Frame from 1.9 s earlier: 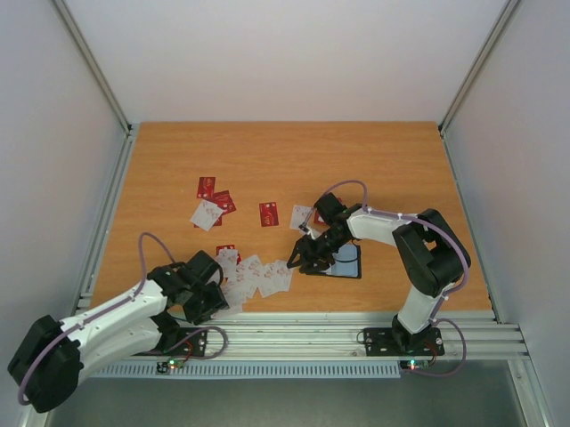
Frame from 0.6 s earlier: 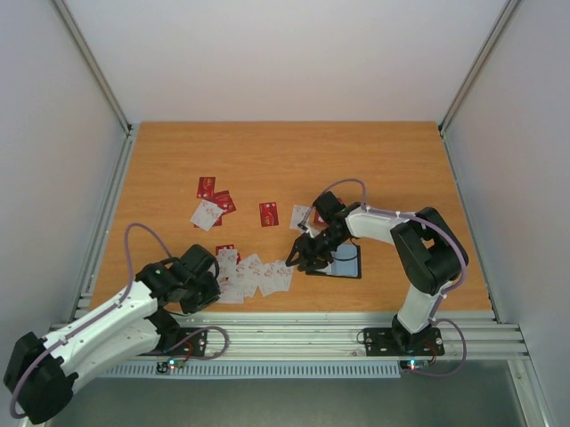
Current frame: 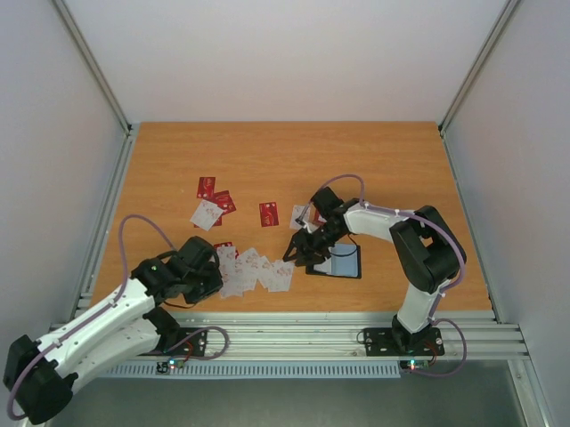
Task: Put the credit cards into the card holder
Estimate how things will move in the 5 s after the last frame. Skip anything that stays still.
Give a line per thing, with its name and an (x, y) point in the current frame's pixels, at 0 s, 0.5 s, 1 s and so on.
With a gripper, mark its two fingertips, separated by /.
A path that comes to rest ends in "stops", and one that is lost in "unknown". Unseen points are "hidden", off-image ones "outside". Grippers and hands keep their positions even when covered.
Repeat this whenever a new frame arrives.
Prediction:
white patterned credit card: (228, 287) (231, 271) (271, 240) (307, 208) (316, 197) (318, 194) (319, 191) (320, 180) (316, 167) (315, 161) (314, 158)
robot's left gripper: (219, 284)/(219, 284) (226, 269)/(226, 269) (258, 241)/(258, 241) (296, 200)/(296, 200) (300, 192)/(300, 192) (303, 189)/(303, 189) (305, 187)/(305, 187) (304, 182)/(308, 171) (309, 167)/(312, 159) (312, 160)/(313, 156) (313, 156)/(313, 153)
robot's right gripper: (284, 260)/(296, 264) (281, 251)/(293, 255) (294, 228)/(305, 235) (307, 208)/(313, 219) (326, 190)/(327, 198) (324, 190)/(324, 195) (320, 196)/(320, 197) (319, 187)/(319, 187) (312, 171)/(312, 171) (313, 165)/(313, 165) (312, 162)/(312, 162)

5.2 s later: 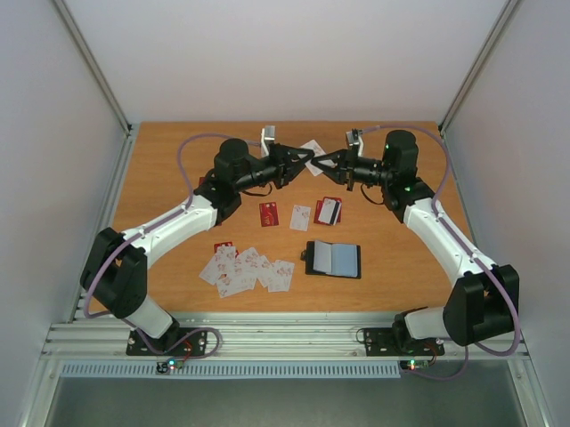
white patterned credit card: (314, 157) (314, 157) (324, 180) (330, 227) (327, 252) (325, 258) (324, 260) (325, 261) (327, 261) (329, 259) (331, 257)
robot's left gripper: (312, 155)/(313, 153) (312, 154)/(312, 153) (321, 171)/(321, 171) (333, 226)/(333, 226) (327, 250)/(327, 250) (327, 254)/(327, 254) (325, 258)/(325, 258) (327, 258)/(327, 258) (328, 258)/(328, 258) (332, 254)/(332, 254) (333, 253)/(333, 253)
robot's right gripper: (312, 162)/(312, 162) (311, 158)/(316, 169) (341, 191)/(357, 205) (353, 242)/(370, 253) (354, 255)/(366, 265) (354, 254)/(363, 262) (353, 256)/(360, 263) stops

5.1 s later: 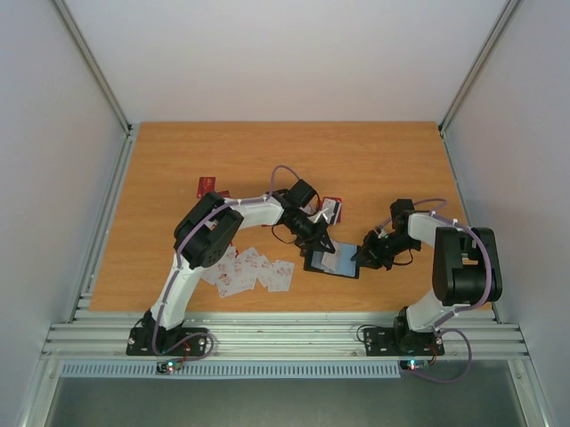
robot's left gripper: (333, 252)/(333, 252) (334, 251)/(334, 251) (333, 251)/(333, 251) (331, 253)/(333, 252) (320, 254)/(330, 252) (313, 253)/(324, 252) (314, 255)/(325, 254) (311, 253)/(322, 252) (314, 254)/(325, 253) (322, 251)/(332, 250) (324, 254)/(334, 251)
robot's right gripper: (352, 259)/(356, 264) (352, 260)/(356, 264) (351, 260)/(354, 264) (350, 260)/(353, 264) (348, 259)/(350, 262) (346, 256)/(348, 260) stops

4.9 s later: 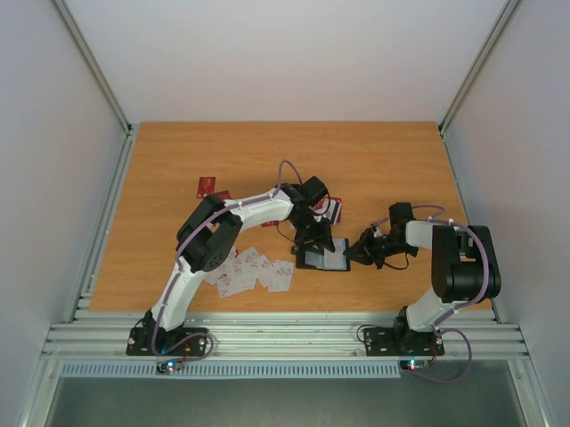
robot's left gripper: (324, 253)/(334, 251) (319, 254)/(331, 252) (317, 250)/(322, 250) (318, 256)/(319, 256) stops

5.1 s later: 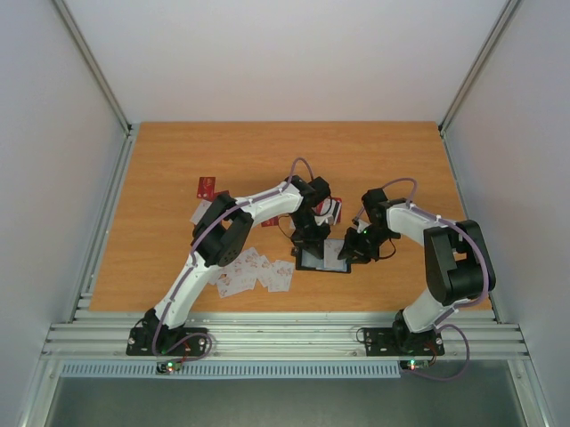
white patterned credit card: (335, 255) (334, 255) (331, 252) (326, 251) (323, 252) (316, 252) hidden hidden hidden hidden hidden
robot's left gripper: (321, 258)/(321, 258) (321, 258)/(321, 258) (321, 258)/(321, 258) (317, 258)/(317, 258) (301, 246)/(303, 246) (295, 243)/(297, 243) (283, 237)/(287, 237) (261, 241)/(276, 241) (210, 260)/(239, 258) (200, 241)/(230, 236) (222, 253)/(246, 249)
robot's right gripper: (339, 258)/(346, 262) (335, 258)/(343, 262) (331, 252)/(338, 255) (328, 251)/(335, 254) (321, 248)/(330, 251) (313, 245)/(322, 248) (305, 244)/(313, 247) (310, 237)/(319, 239) (287, 243)/(303, 247) (284, 238)/(303, 243) (279, 256)/(299, 258)

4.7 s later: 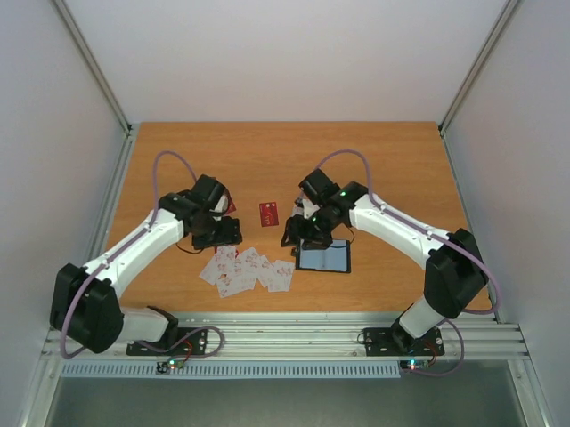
white patterned credit card: (235, 285) (235, 285) (246, 286) (249, 286) (251, 287) (262, 293) (270, 295) (270, 295) (271, 296) (274, 298) (278, 301)
white patterned credit card: (213, 270) (213, 270) (223, 278) (222, 277) (220, 276) (224, 289) (224, 292) (224, 292) (225, 292) stops
white patterned credit card: (248, 262) (248, 262) (252, 262) (253, 262) (254, 262) (263, 270) (266, 273) (265, 273) (264, 278) hidden hidden
white patterned credit card: (226, 260) (226, 260) hidden hidden hidden hidden hidden (233, 279) stops
red credit card: (225, 254) hidden hidden hidden hidden hidden hidden hidden (230, 277) (240, 282) (243, 285)
robot's left gripper: (215, 243)/(241, 239) (222, 267)/(245, 262) (232, 276)/(254, 270) (236, 279)/(258, 275) (242, 276)/(262, 274) (253, 289)/(271, 289) (260, 297)/(276, 297) (254, 282)/(271, 283) (263, 277)/(280, 280) (266, 286)/(281, 288) (270, 293)/(284, 296)
robot's right gripper: (282, 245)/(302, 248) (280, 269)/(300, 270) (287, 280)/(307, 282) (282, 280)/(300, 283) (285, 280)/(303, 284) (289, 287)/(307, 292) (279, 286)/(295, 293) (286, 287)/(302, 294) (296, 291)/(313, 297) (295, 293)/(312, 300) (290, 300)/(307, 306)

